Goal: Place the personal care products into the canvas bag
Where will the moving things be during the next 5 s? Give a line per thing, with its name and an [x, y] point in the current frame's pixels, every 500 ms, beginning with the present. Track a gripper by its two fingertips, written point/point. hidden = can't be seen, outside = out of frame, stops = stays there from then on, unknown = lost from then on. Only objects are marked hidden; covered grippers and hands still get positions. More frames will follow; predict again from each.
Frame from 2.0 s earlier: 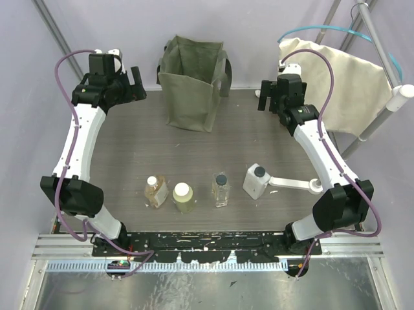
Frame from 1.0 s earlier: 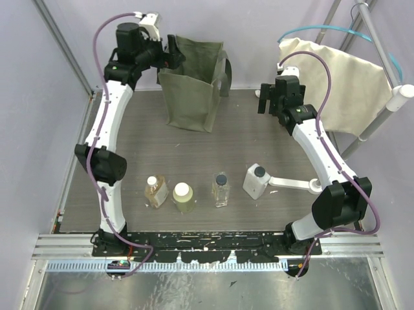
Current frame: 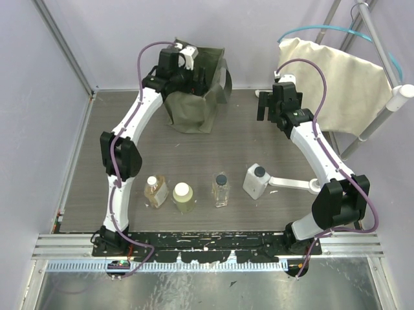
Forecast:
olive green canvas bag: [196, 88] [197, 95] [201, 91] [197, 94] [197, 97] [195, 108] [194, 117] [192, 115] stops
robot's left gripper: [189, 85]/[206, 90] [184, 113]/[200, 118] [185, 110]/[202, 115] [192, 105]/[208, 108] [202, 113]/[217, 117] [200, 127]/[217, 133] [203, 143]/[220, 149] [175, 101]/[197, 111] [137, 107]/[161, 111] [140, 103]/[163, 105] [145, 99]/[167, 99]
robot's right gripper: [263, 114]/[288, 115] [258, 113]/[282, 114] [253, 99]/[275, 101] [225, 103]/[244, 105] [214, 106]/[234, 108] [212, 112]/[233, 113] [216, 121]/[239, 120] [236, 123]/[261, 121] [245, 150]/[271, 148] [249, 165]/[273, 163] [249, 175]/[274, 173]

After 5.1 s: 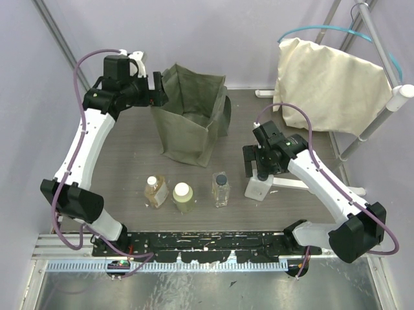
white bottle with dark cap: [259, 184] [260, 185] [260, 185] [260, 184] [256, 171] [237, 117] [214, 81] [203, 78] [199, 99] [195, 113] [196, 119]
robot's left gripper: [145, 98]/[167, 98] [147, 104]/[168, 103] [151, 106]/[172, 105] [153, 107]/[173, 106] [153, 108]/[174, 107] [153, 110]/[173, 109] [153, 113]/[173, 112] stops
robot's right gripper: [249, 176]/[274, 173] [250, 180]/[275, 177] [251, 184]/[277, 184] [252, 184]/[273, 184] [250, 171]/[272, 170] [236, 115]/[257, 113] [214, 73]/[234, 68] [201, 75]/[219, 69] [194, 94]/[211, 91] [189, 105]/[207, 101] [195, 115]/[212, 109]

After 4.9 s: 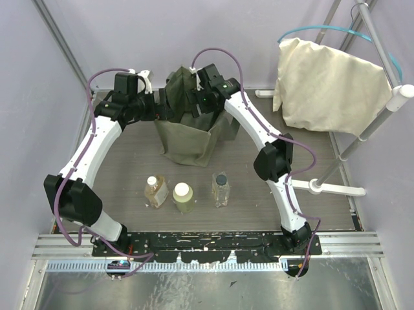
clear bottle with dark cap: [221, 190] [221, 190] [221, 190] [221, 190] [221, 190] [221, 190] [221, 190] [221, 190] [221, 190] [223, 189] [217, 158]
robot's right gripper: [194, 115]/[211, 109] [196, 118]/[212, 111] [194, 120]/[209, 113] [190, 115]/[208, 107] [194, 93]/[216, 85] [218, 115]/[242, 109] [213, 150]/[238, 143] [216, 166]/[240, 161] [210, 187]/[233, 179] [219, 190]/[230, 184] [214, 159]/[227, 154]

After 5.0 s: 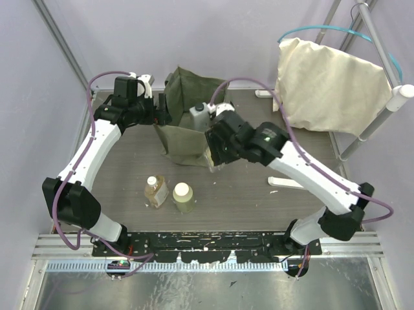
clear bottle with dark cap: [217, 156] [197, 114] [190, 99] [186, 109] [187, 118] hidden hidden [184, 120] stops
robot's right gripper: [213, 158]/[227, 153] [198, 118]/[212, 113] [188, 90]/[200, 86] [184, 107]/[195, 103] [188, 119]/[198, 115] [185, 124]/[194, 120] [178, 123]/[195, 115] [182, 96]/[203, 87] [179, 158]/[197, 139] [181, 189]/[198, 170] [178, 202]/[192, 183]

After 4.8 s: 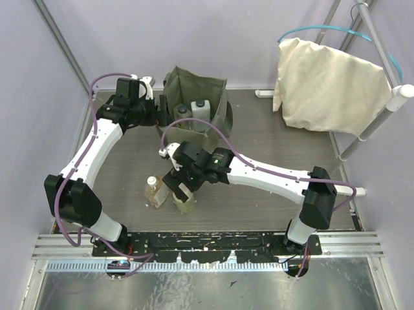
green bottle with white cap: [184, 198] [184, 198] [184, 198] [189, 168] [190, 135] [189, 114] [196, 117] [197, 130] hidden hidden [193, 140]
robot's right gripper: [178, 197]/[193, 179] [177, 208]/[191, 189] [180, 206]/[190, 191] [186, 190]/[199, 175] [194, 137]/[210, 127] [186, 108]/[201, 101] [196, 125]/[211, 117] [193, 138]/[207, 128] [192, 146]/[206, 137] [194, 151]/[207, 142] [188, 130]/[208, 119]

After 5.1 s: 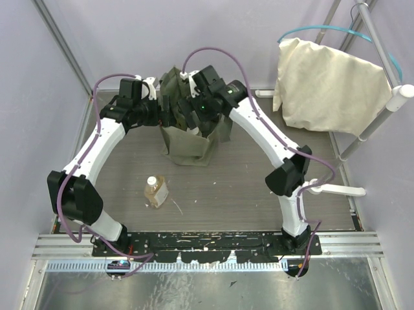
amber bottle with white cap: [156, 192] [156, 192] [156, 192] [156, 192] [156, 192] [156, 192] [156, 192] [156, 192] [158, 191] [173, 158] [189, 122]
robot's left gripper: [156, 121]/[175, 121] [154, 118]/[174, 118] [145, 103]/[166, 105] [133, 159]/[155, 160] [138, 180]/[160, 179] [145, 181]/[166, 180] [145, 187]/[165, 185] [147, 190]/[163, 190] [151, 188]/[163, 189] [163, 148]/[175, 149] [178, 115]/[188, 117]
robot's right gripper: [189, 126]/[209, 114] [209, 108]/[234, 98] [227, 109]/[250, 103] [227, 108]/[251, 102] [225, 109]/[248, 102] [226, 109]/[249, 102] [227, 109]/[250, 102] stops

